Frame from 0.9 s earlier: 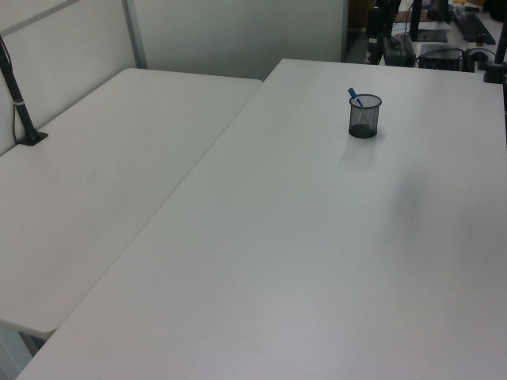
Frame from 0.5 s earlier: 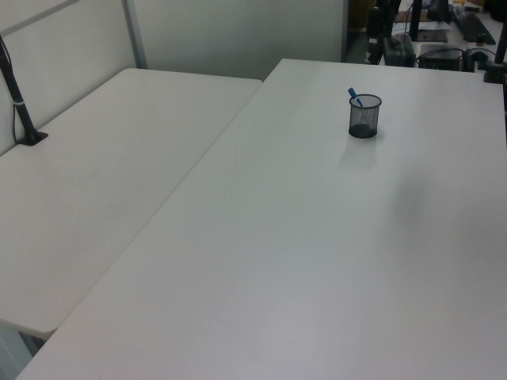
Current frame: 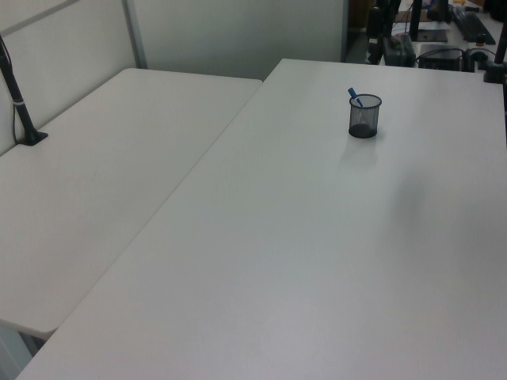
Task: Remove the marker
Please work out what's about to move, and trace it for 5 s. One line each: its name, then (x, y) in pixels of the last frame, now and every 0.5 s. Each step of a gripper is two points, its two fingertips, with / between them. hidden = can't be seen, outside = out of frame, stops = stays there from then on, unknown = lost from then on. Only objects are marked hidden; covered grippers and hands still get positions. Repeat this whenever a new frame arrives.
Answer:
blue and white marker: (362, 110) (362, 110) (362, 110) (362, 110) (363, 110) (362, 101) (375, 61) (363, 97) (346, 148) (335, 177) (332, 184)
gripper: (384, 37)/(372, 52) (389, 38)/(388, 53) (381, 51)/(375, 67) (363, 71)/(353, 87) (354, 90)/(347, 99) (350, 87)/(348, 90) (363, 41)/(360, 44) (350, 70)/(347, 72) (330, 139)/(328, 141) (313, 167)/(311, 170) (313, 158)/(304, 171)

